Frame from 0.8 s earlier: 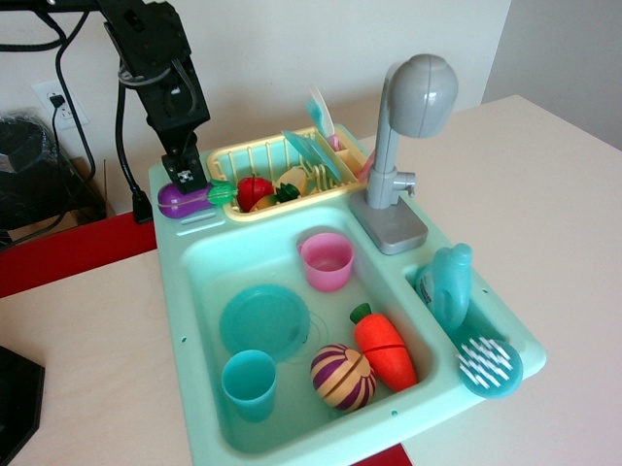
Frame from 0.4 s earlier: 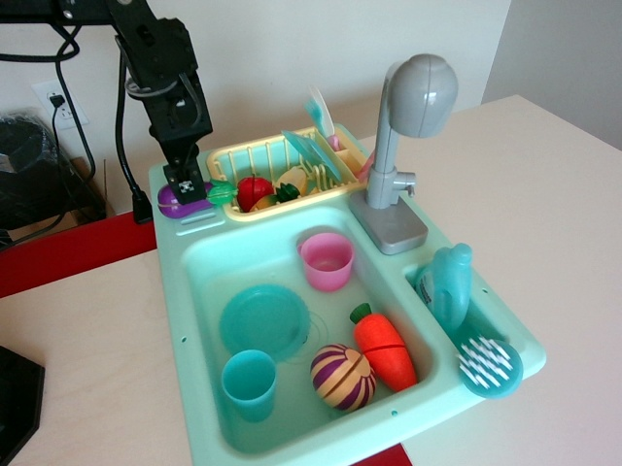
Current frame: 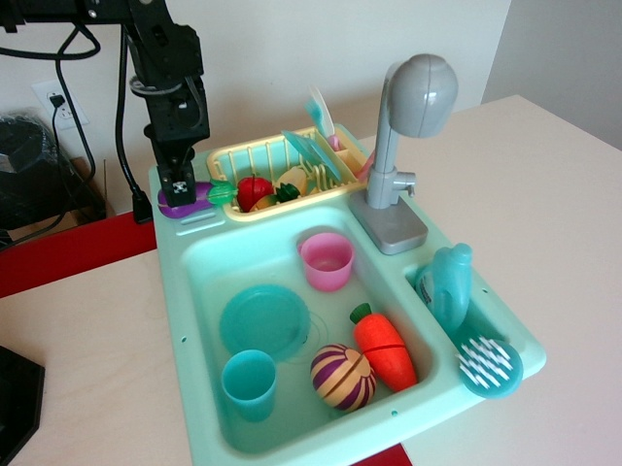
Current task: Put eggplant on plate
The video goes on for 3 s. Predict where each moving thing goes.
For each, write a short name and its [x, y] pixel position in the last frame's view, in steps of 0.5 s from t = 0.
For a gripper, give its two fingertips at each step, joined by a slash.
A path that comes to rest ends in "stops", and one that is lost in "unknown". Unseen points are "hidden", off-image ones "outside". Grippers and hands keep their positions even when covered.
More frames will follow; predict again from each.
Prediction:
purple toy eggplant: [194, 197] [194, 201] [189, 204] [218, 195] [271, 234] [286, 273] [294, 296]
black robot gripper: [183, 204]/[177, 179] [185, 218]/[177, 191] [182, 229]/[175, 203] [208, 224]/[198, 197] [257, 264]/[246, 237] [272, 304]/[263, 276] [282, 328]/[273, 299]

